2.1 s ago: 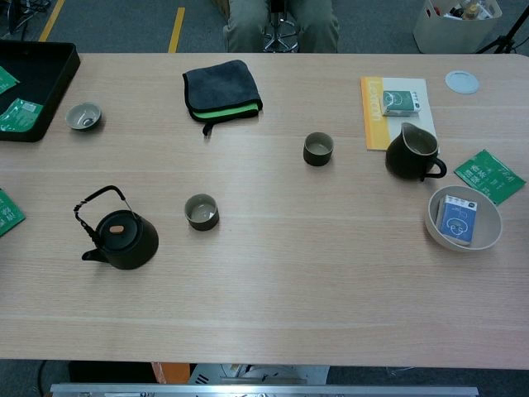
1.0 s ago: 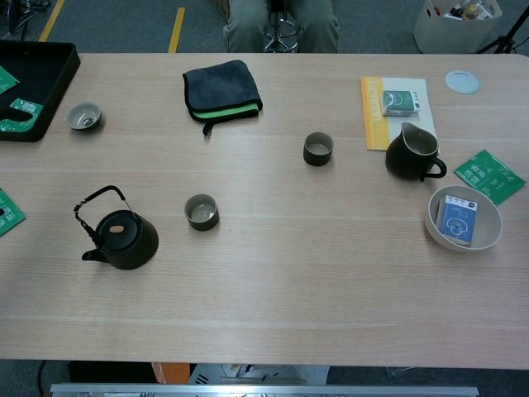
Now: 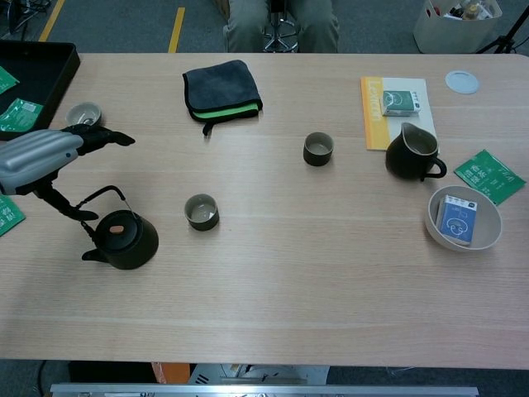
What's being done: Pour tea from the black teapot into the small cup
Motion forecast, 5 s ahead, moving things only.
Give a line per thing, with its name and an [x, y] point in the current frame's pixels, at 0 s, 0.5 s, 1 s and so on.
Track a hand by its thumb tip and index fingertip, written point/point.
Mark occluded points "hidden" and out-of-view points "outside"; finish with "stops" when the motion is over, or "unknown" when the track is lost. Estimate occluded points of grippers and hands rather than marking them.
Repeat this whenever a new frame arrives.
black teapot: [122, 236] [122, 236] [122, 236] [117, 221] [110, 200] [108, 196] [108, 196] [108, 197] [105, 200] [103, 204] [104, 213]
five-fingered robot hand: [97, 216]/[133, 141] [105, 209]/[135, 137] [110, 202]/[135, 132] [103, 183]/[122, 117] [88, 164]/[99, 99] [64, 169]/[81, 106] [74, 169]/[89, 126] [107, 155]/[108, 151] [97, 160]/[88, 158] [75, 167]/[64, 167] [62, 185]/[52, 184]

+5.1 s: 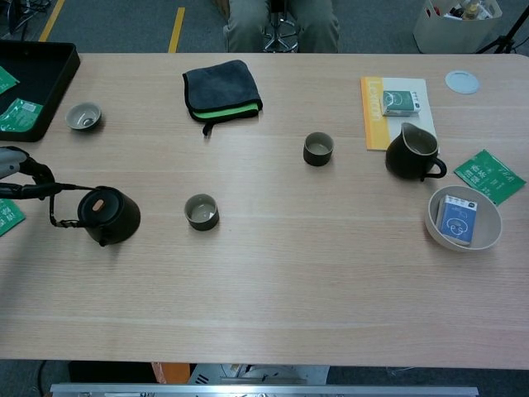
black teapot: [104, 214] [107, 219] [107, 219] [110, 218] [119, 211] [129, 201] [135, 194] stops
five-fingered robot hand: [60, 188]/[50, 187] [50, 215]/[56, 197] [36, 240]/[76, 188] [59, 237]/[102, 181] [82, 229]/[122, 171] [101, 211]/[138, 153] [117, 185]/[148, 127] [125, 172]/[148, 121] [134, 183]/[152, 144] [165, 207]/[183, 170] [169, 219]/[186, 181]

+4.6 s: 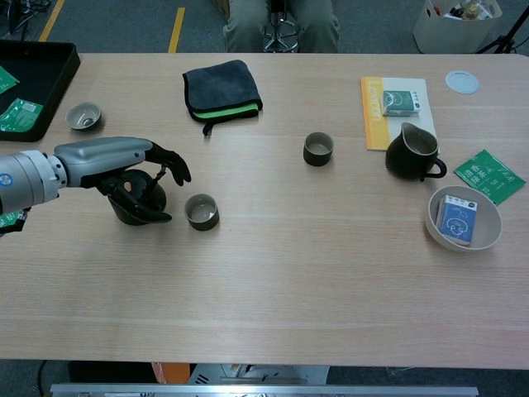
black teapot: [137, 192] [137, 192] [128, 193] [126, 194] [126, 194] [126, 195] [126, 196] [126, 197] [125, 199] stops
five-fingered robot hand: [170, 218]/[189, 180] [169, 219]/[185, 181] [158, 207]/[171, 171] [152, 172]/[157, 143] [147, 155]/[141, 137] [145, 158]/[131, 152] [145, 159]/[129, 159] [148, 166]/[132, 164] [152, 176]/[133, 173] [143, 177]/[124, 175] [127, 189]/[113, 189]

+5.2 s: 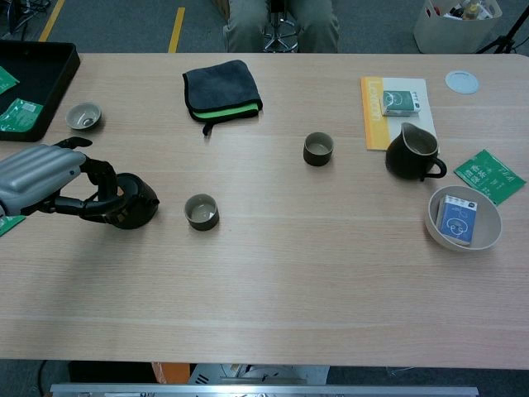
black teapot: [124, 201] [124, 201] [124, 201] [124, 201] [124, 201] [124, 201] [124, 203] [122, 210] [122, 213] [120, 221] [107, 194]
five-fingered robot hand: [123, 200]/[110, 199] [122, 208]/[112, 207] [125, 217]/[119, 213] [128, 223]/[120, 218] [124, 224]/[116, 219] [122, 229]/[114, 222] [122, 237]/[108, 227] [124, 241]/[100, 237] [134, 231]/[111, 226] [141, 201]/[117, 199] [136, 172]/[108, 171]

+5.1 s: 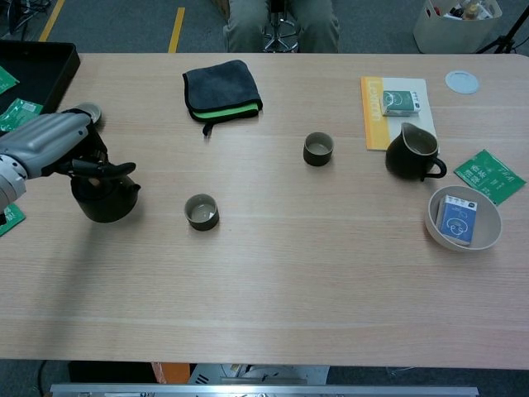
black teapot: [104, 187] [103, 163] [106, 155] [111, 153] [139, 168] [152, 175] [155, 174] [159, 178] [166, 182] [166, 177] [165, 174]
five-fingered robot hand: [135, 166]/[106, 165] [127, 135]/[105, 139] [126, 131]/[110, 134] [131, 133]/[116, 134] [163, 156]/[149, 152] [179, 166]/[165, 161] [183, 170]/[170, 165] [188, 175]/[175, 169] [195, 179]/[183, 173] [196, 176]/[184, 170] [196, 175]/[184, 169]

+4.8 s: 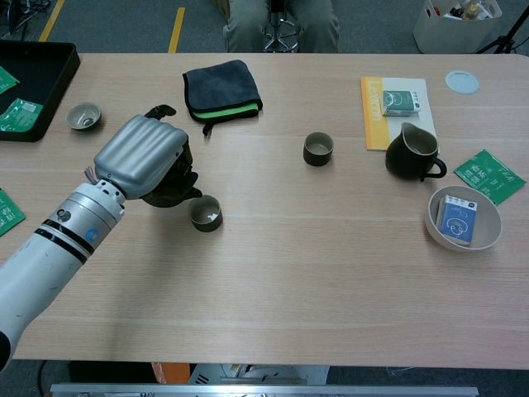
black teapot: [166, 175] [164, 173] [164, 172] [164, 170] [165, 169] [167, 169] [170, 177] [150, 151] [129, 152] [121, 166] [120, 170]
five-fingered robot hand: [197, 175]/[184, 169] [196, 175]/[184, 169] [195, 174]/[183, 168] [196, 174]/[186, 166] [197, 173]/[187, 166] [199, 173]/[188, 166] [200, 175]/[187, 169] [171, 136]/[156, 135] [145, 134]/[131, 134] [138, 150]/[124, 150] [136, 152]/[122, 152]

